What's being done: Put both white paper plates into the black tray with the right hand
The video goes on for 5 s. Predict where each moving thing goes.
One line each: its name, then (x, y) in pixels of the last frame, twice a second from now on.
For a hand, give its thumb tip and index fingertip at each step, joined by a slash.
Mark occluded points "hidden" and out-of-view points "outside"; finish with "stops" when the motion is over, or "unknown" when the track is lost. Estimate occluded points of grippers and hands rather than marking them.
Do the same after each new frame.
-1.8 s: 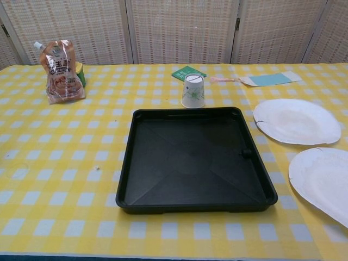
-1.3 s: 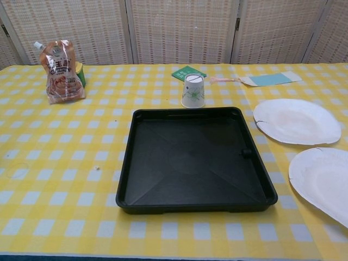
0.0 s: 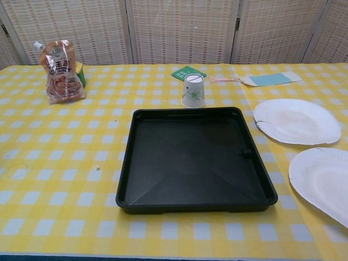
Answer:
white paper plate: (345, 189) (345, 189) (344, 189) (343, 174) (336, 128) (280, 112) (218, 126) (200, 137) (201, 145) (198, 160) (198, 160)
right robot hand: outside outside outside outside outside (290, 115)/(289, 110) (253, 123)/(252, 118) (231, 139)/(214, 117) (235, 156)/(192, 105) (246, 167)/(191, 125) (270, 148)/(228, 106)

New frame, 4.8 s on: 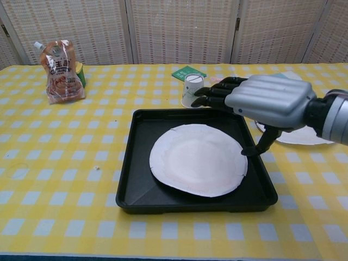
white paper plate: (297, 122) (297, 122) (297, 122) (297, 122) (297, 122) (297, 122) (293, 119) (292, 118) (290, 113) (282, 100) (238, 93)
right robot hand: (242, 152)/(191, 105) (312, 142)/(283, 107) (344, 154)/(327, 126) (345, 148)/(332, 127) (337, 147)/(328, 132) (327, 145)/(321, 136) (316, 143)/(312, 137) (313, 141)/(310, 137) (310, 128)/(311, 125) (312, 97)/(314, 94) (276, 87)/(277, 83)

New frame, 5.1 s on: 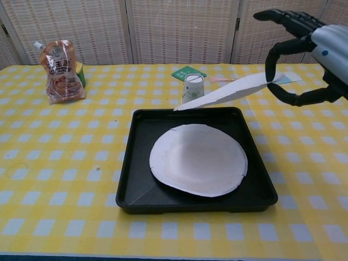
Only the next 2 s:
white paper plate: (229, 91) (205, 124) (201, 138) (205, 145) (205, 150)
right robot hand: (269, 85)/(270, 81) (238, 121)/(239, 117) (236, 136)/(226, 121) (258, 141)/(231, 98) (295, 136)/(265, 73)

